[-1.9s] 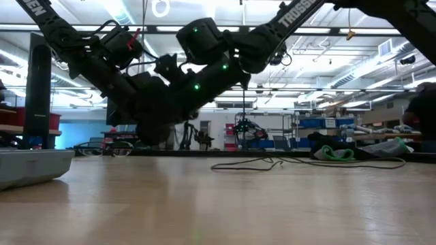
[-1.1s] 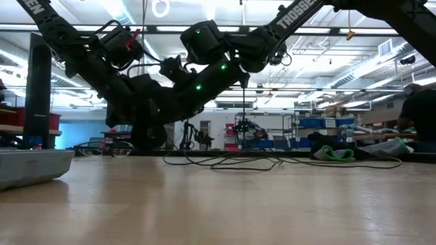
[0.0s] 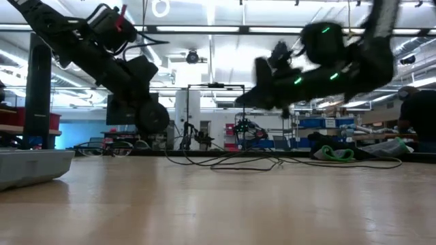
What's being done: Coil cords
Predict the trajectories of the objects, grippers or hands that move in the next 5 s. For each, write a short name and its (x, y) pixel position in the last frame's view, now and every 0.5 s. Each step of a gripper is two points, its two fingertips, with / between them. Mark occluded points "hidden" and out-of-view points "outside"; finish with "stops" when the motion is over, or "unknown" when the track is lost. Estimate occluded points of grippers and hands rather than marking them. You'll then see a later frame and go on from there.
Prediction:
black cord spool: (152, 118) (148, 102) (147, 91) (149, 83) (152, 76) (156, 87) (159, 97) (156, 92) (154, 91) (152, 94) (150, 91)
robot's left gripper: (162, 114)/(162, 114) (157, 100)/(157, 100) (156, 87)/(156, 87) (158, 78)/(158, 78) (160, 70)/(160, 70) (169, 79)/(169, 79) (170, 98)/(170, 98) (167, 89)/(167, 89) (161, 99)/(161, 99) (162, 100)/(162, 100) (159, 81)/(159, 81)
robot's right gripper: (234, 102)/(234, 102) (172, 110)/(173, 110) (169, 116)/(176, 117) (173, 124)/(180, 125) (176, 129)/(176, 129) (152, 129)/(152, 129) (145, 121)/(145, 121) (147, 118)/(147, 118) (144, 100)/(144, 100) (172, 102)/(172, 102) (175, 110)/(176, 110)

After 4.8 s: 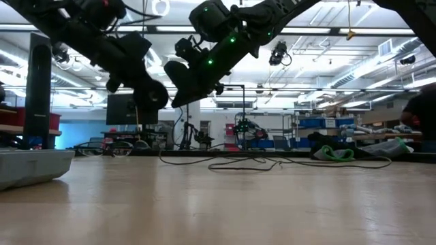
black cord spool: (151, 96) (148, 83) (149, 78) (155, 84) (161, 90) (158, 105) (155, 117) (154, 117) (154, 117) (161, 110) (173, 92)
robot's left gripper: (160, 90)/(160, 90) (158, 78)/(158, 78) (155, 68)/(155, 68) (151, 74)/(151, 74) (169, 85)/(169, 85) (174, 101)/(174, 101) (164, 112)/(164, 112) (163, 110)/(163, 110) (161, 112)/(161, 112) (172, 100)/(172, 100) (181, 85)/(181, 85)
robot's right gripper: (175, 107)/(176, 107) (175, 117)/(180, 117) (175, 123)/(180, 123) (176, 121)/(176, 121) (145, 124)/(146, 124) (158, 133)/(159, 133) (169, 140)/(176, 141) (167, 136)/(175, 138) (200, 155)/(208, 153) (216, 102)/(223, 109) (180, 119)/(188, 125)

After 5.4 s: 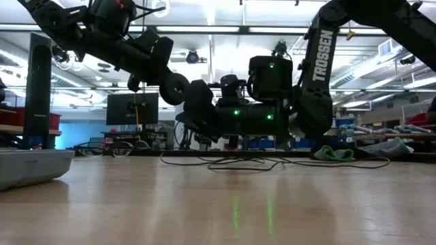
black cord spool: (175, 89) (176, 90) (160, 112) (155, 111) (164, 131) (160, 134) (161, 132) (164, 121) (154, 95) (158, 79) (166, 65)
thin black cord: (258, 159) (259, 160) (257, 161) (258, 160) (260, 160) (260, 160) (260, 161) (260, 159) (257, 155) (253, 151) (249, 147)
robot's left gripper: (182, 82)/(182, 82) (182, 82)/(182, 82) (184, 109)/(184, 109) (182, 115)/(182, 115) (175, 127)/(175, 127) (171, 132)/(171, 132) (174, 129)/(174, 129) (177, 120)/(177, 120) (165, 89)/(165, 89) (166, 80)/(166, 80) (174, 62)/(174, 62)
robot's right gripper: (178, 117)/(185, 124) (180, 132)/(180, 133) (140, 134)/(140, 134) (149, 120)/(149, 120) (154, 109)/(154, 109) (164, 113)/(164, 113) (182, 125)/(183, 125) (198, 143)/(203, 143) (208, 125)/(213, 124) (249, 86)/(254, 88) (219, 94)/(225, 96)

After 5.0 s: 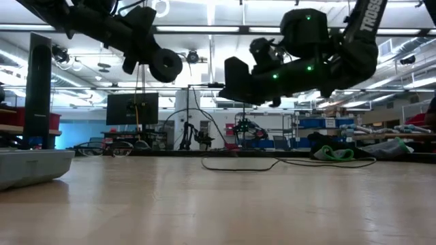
black cord spool: (166, 65) (162, 70) (161, 73) (161, 73) (161, 73) (158, 66) (154, 54) (150, 42) (142, 28) (137, 16) (150, 20)
thin black cord: (249, 147) (247, 149) (247, 150) (247, 150) (247, 148) (244, 137) (240, 120) (236, 102) (217, 109) (205, 124) (236, 151)
robot's left gripper: (174, 62)/(174, 62) (172, 66)/(172, 66) (171, 68)/(171, 68) (171, 68)/(171, 68) (171, 68)/(171, 68) (170, 64)/(170, 64) (166, 60)/(166, 60) (157, 37)/(157, 37) (145, 14)/(145, 14) (144, 13)/(144, 13) (156, 16)/(156, 16)
robot's right gripper: (219, 94)/(225, 96) (243, 120)/(246, 123) (275, 145)/(271, 143) (283, 161)/(277, 158) (270, 171)/(270, 170) (306, 52)/(306, 52) outside (388, 42)/(388, 42) outside outside (328, 84)/(337, 89)

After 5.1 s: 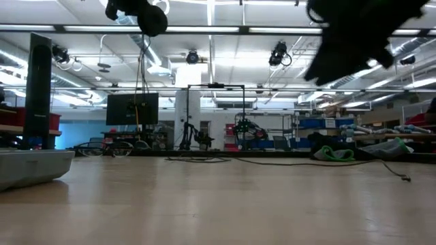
black cord spool: (153, 20) (163, 61) (163, 72) (163, 78) (163, 79) (146, 99) (147, 111) (150, 107) (148, 91) (136, 84) (136, 83)
robot's left gripper: (159, 17)/(159, 17) (172, 57)/(172, 57) (171, 76)/(171, 76) (171, 73)/(171, 73) (171, 74)/(171, 74) (167, 99)/(167, 99) (158, 114)/(158, 114) (163, 103)/(163, 103) (161, 86)/(161, 86) (144, 81)/(144, 81) (140, 82)/(140, 82)
robot's right gripper: (304, 79)/(315, 84) (223, 68)/(232, 72) (175, 101)/(180, 108) (144, 106)/(150, 112) (146, 113)/(147, 114) (121, 117)/(121, 117) (149, 95)/(149, 95) (172, 111)/(172, 111) (176, 122)/(181, 122) (203, 125)/(207, 126) (176, 116)/(179, 120)

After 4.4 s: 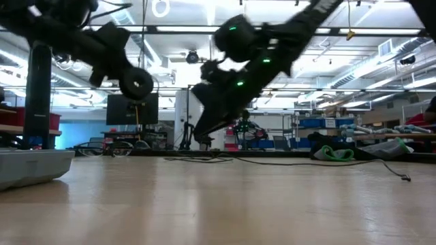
black cord spool: (136, 84) (136, 83) (136, 83) (136, 83) (143, 78) (160, 74) (186, 73) (219, 67) (222, 68) (206, 73) (191, 78)
thin black cord: (247, 156) (247, 156) (247, 156) (247, 157) (247, 157) (247, 156) (252, 154) (264, 151) (265, 150) (260, 151) (255, 151)
robot's left gripper: (145, 79)/(145, 79) (141, 82)/(141, 82) (141, 81)/(141, 81) (142, 77)/(142, 77) (144, 72)/(144, 72) (167, 68)/(167, 68) (202, 62)/(202, 62) (246, 52)/(246, 52) (224, 60)/(224, 60) (204, 63)/(204, 63) (194, 69)/(194, 69)
robot's right gripper: (196, 134)/(200, 134) (195, 112)/(198, 116) (157, 117)/(162, 120) (146, 117)/(156, 121) (143, 119)/(153, 123) (158, 129)/(167, 131) (255, 105)/(259, 110) (232, 112)/(237, 116) (236, 105)/(241, 109) (230, 124)/(234, 127) (214, 132)/(217, 132)

